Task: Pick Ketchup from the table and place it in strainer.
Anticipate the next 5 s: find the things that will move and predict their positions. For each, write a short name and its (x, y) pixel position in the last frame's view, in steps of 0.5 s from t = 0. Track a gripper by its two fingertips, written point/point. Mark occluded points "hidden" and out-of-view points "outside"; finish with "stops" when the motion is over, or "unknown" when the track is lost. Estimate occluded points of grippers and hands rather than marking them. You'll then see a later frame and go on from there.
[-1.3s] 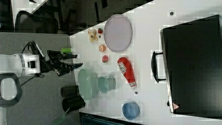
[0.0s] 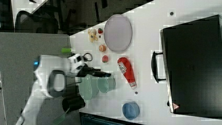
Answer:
red ketchup bottle: (127, 72) (127, 73) (127, 73) (127, 74) (109, 72) (90, 70) (79, 74) (73, 83) (80, 86) (86, 85) (88, 85)
black robot gripper: (106, 75)/(111, 75) (114, 74)/(118, 74) (121, 73)/(125, 73) (129, 72)/(133, 73) (112, 71)/(116, 70) (95, 69)/(99, 68) (84, 73)/(87, 73) (78, 83)/(80, 83) (79, 87)/(82, 87) (79, 84)/(84, 86) (75, 79)/(83, 83)

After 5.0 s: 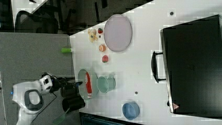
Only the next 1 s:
black robot gripper: (75, 78)/(83, 83) (76, 76)/(83, 86) (76, 74)/(83, 90)

